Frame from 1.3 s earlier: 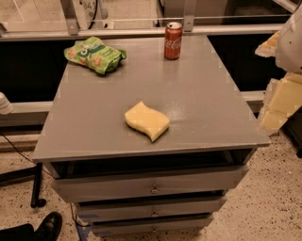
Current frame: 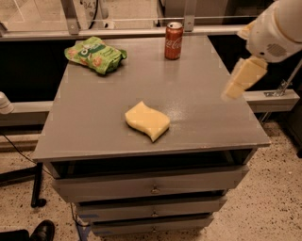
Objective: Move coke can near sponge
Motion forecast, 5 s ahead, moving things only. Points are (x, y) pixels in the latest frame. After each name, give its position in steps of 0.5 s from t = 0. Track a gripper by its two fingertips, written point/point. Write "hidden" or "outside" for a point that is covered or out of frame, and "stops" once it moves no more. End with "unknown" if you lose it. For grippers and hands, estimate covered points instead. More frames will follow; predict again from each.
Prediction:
red coke can: (173, 41) (173, 41) (173, 41) (173, 41) (173, 41) (173, 41) (173, 41) (174, 41) (178, 41) (185, 41) (189, 42)
robot gripper with yellow fingers: (225, 98)/(237, 34) (205, 80)/(219, 36) (184, 62)/(200, 38) (182, 62)/(199, 38) (176, 58)/(194, 38) (167, 53)/(187, 36) (159, 48)/(176, 33) (159, 43)/(171, 34) (164, 42)/(174, 33) (170, 42)/(181, 32) (174, 43)/(184, 32)

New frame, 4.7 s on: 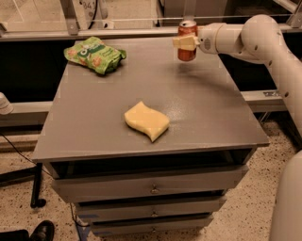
red coke can: (187, 41) (187, 44) (181, 49) (169, 60) (168, 63) (171, 68) (169, 73) (166, 78) (162, 82) (162, 82) (162, 88)
robot gripper with yellow fingers: (172, 42)/(183, 31) (172, 45)/(183, 33) (166, 51)/(177, 38) (153, 62)/(165, 49) (152, 64)/(165, 51) (155, 70)/(167, 56) (153, 75)/(165, 61) (149, 80)/(162, 66) (146, 83)/(159, 69) (144, 82)/(159, 65) (141, 85)/(163, 59)

